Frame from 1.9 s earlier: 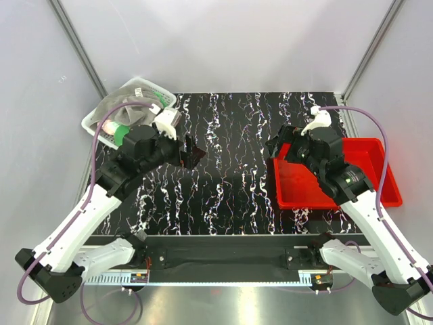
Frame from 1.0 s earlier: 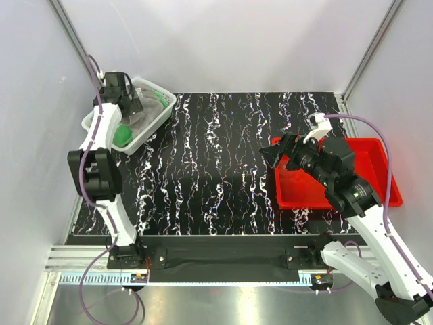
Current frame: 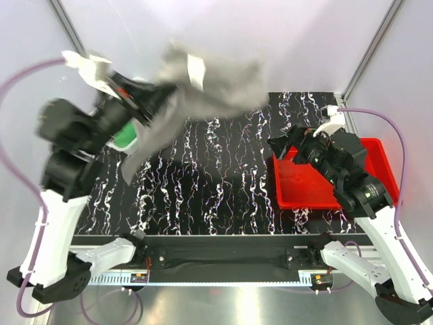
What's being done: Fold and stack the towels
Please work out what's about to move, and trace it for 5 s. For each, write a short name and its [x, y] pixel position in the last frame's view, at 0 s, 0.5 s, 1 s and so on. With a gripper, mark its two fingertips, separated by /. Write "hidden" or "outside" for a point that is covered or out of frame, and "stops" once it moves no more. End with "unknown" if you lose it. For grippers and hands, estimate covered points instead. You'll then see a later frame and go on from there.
grey towel: [193, 100] [196, 182] [196, 183] [210, 185] [218, 191] [219, 192] [219, 192] [219, 192] [214, 179] [209, 162] [214, 161]
robot's left gripper: [179, 85]/[179, 85] [197, 195]/[202, 195] [158, 182]/[171, 172] [161, 182]/[176, 173] [157, 174]/[173, 165] [157, 168]/[169, 162] [161, 166]/[169, 162] [169, 161]/[169, 161] [173, 141]/[173, 141] [154, 117]/[154, 117] [128, 114]/[128, 114]
robot's right gripper: [270, 139]/[291, 140] [250, 141]/[269, 142] [199, 144]/[211, 142] [223, 170]/[223, 170] [238, 160]/[246, 159] [237, 142]/[245, 141] [240, 148]/[245, 147] [242, 147]/[242, 147] [253, 136]/[253, 136] [264, 107]/[264, 107] [310, 101]/[310, 101]

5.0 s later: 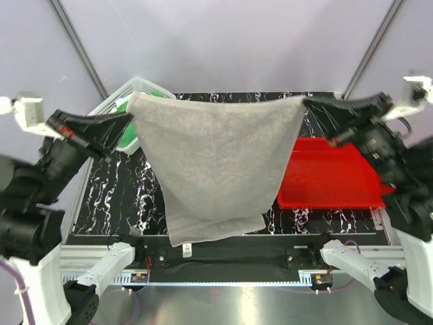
grey towel: [215, 161] [218, 158] [224, 128] [221, 145] [221, 153] [221, 160] stops
robot's left gripper: [131, 109]/[131, 109] [174, 79]/[174, 79] [187, 58]/[187, 58] [183, 95]/[183, 95] [178, 125]/[178, 125] [175, 160]/[176, 160] [171, 159]/[179, 156] [184, 163]/[189, 161] [186, 180]/[191, 179] [180, 160]/[186, 158] [180, 154]/[186, 151]
robot's right gripper: [305, 93]/[305, 93] [266, 73]/[266, 73] [271, 51]/[271, 51] [265, 99]/[265, 99] [264, 129]/[264, 129] [262, 168]/[262, 168] [259, 164]/[263, 164] [235, 158]/[237, 158] [236, 163]/[237, 163] [233, 166]/[234, 166] [205, 165]/[209, 164]

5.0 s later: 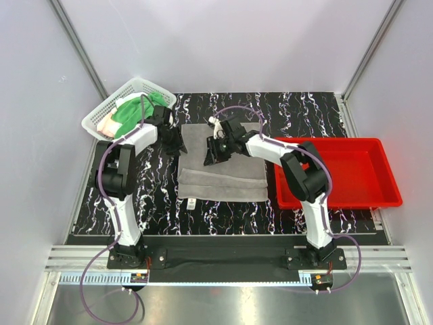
robot's left gripper: [180, 154]/[186, 152] [181, 156]/[187, 154] [181, 156]/[187, 154] [180, 157]/[186, 154] [181, 158]/[188, 156] [184, 175]/[190, 173] [176, 187]/[183, 185] [172, 186]/[180, 183] [175, 197]/[180, 195] [177, 195]/[177, 195] [176, 194]/[176, 194]
robot's right gripper: [205, 165]/[209, 164] [200, 173]/[204, 171] [200, 179]/[204, 178] [204, 194]/[208, 191] [215, 184]/[218, 183] [225, 178]/[226, 177] [232, 182]/[234, 181] [262, 180]/[266, 180] [266, 190]/[269, 191] [263, 193]/[266, 193] [264, 193]/[264, 193]

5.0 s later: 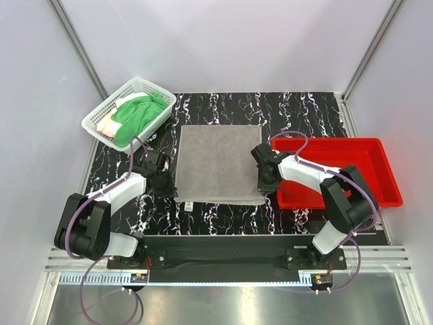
grey towel: [220, 165] [220, 165] [220, 165] [220, 165] [221, 165] [221, 165] [222, 166] [222, 173] [223, 176] [222, 179] [222, 179]
robot's left gripper: [176, 194]/[176, 194] [176, 192]/[176, 192] [177, 192]/[177, 192] [177, 192]/[177, 192] [177, 193]/[177, 193] [177, 190]/[177, 190] [178, 187]/[178, 187] [176, 202]/[176, 202] [174, 202]/[174, 202] [173, 203]/[173, 203] [168, 166]/[181, 163]
robot's right gripper: [264, 193]/[264, 193] [264, 191]/[264, 191] [261, 192]/[263, 192] [260, 194]/[264, 195] [264, 193]/[264, 193] [264, 190]/[264, 190] [265, 188]/[265, 188] [265, 207]/[265, 207] [265, 204]/[265, 204] [261, 218]/[263, 218] [248, 186]/[261, 186]

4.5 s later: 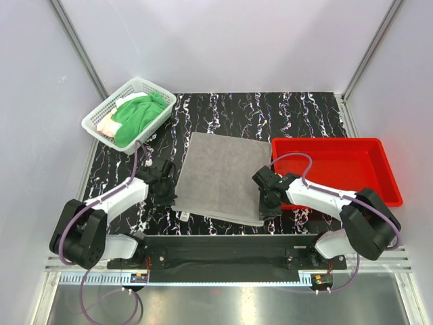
grey towel: [222, 179] [222, 179] [221, 180] [221, 179] [221, 173] [220, 172] [220, 172] [220, 172] [219, 171] [219, 170] [218, 166]
robot's left gripper: [173, 203]/[173, 203] [168, 166]/[181, 163] [190, 134]/[198, 135] [179, 140]/[187, 140] [173, 141]/[181, 140] [177, 125]/[186, 127] [177, 132]/[185, 134] [175, 131]/[183, 133] [176, 132]/[182, 133] [181, 133]/[181, 133] [178, 123]/[178, 123]
robot's right gripper: [261, 218]/[263, 218] [248, 186]/[261, 186] [255, 153]/[262, 151] [245, 155]/[251, 153] [233, 144]/[238, 142] [236, 136]/[243, 133] [255, 129]/[262, 126] [254, 132]/[258, 130] [256, 132]/[257, 132] [256, 131]/[256, 131] [256, 120]/[256, 120]

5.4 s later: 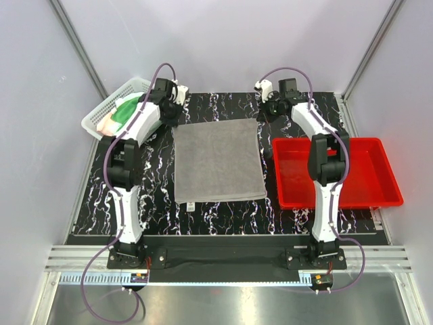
grey towel: [218, 161] [217, 165] [219, 175] [219, 179] [219, 179] [219, 179] [219, 179] [218, 180] [216, 181] [209, 182] [205, 182]
robot's left gripper: [176, 125]/[176, 125] [172, 126]/[172, 126] [173, 151]/[173, 151] [175, 179]/[175, 179] [174, 185]/[179, 185] [176, 189]/[182, 189] [174, 199]/[182, 198] [169, 191]/[181, 187] [176, 197]/[178, 196] [158, 197]/[164, 194] [147, 174]/[159, 170]
robot's right gripper: [258, 120]/[258, 120] [261, 124]/[261, 124] [265, 151]/[265, 151] [265, 172]/[265, 172] [266, 179]/[269, 178] [253, 173]/[254, 173] [256, 193]/[258, 193] [253, 178]/[256, 178] [253, 177]/[257, 177] [243, 176]/[253, 176] [242, 183]/[251, 184]

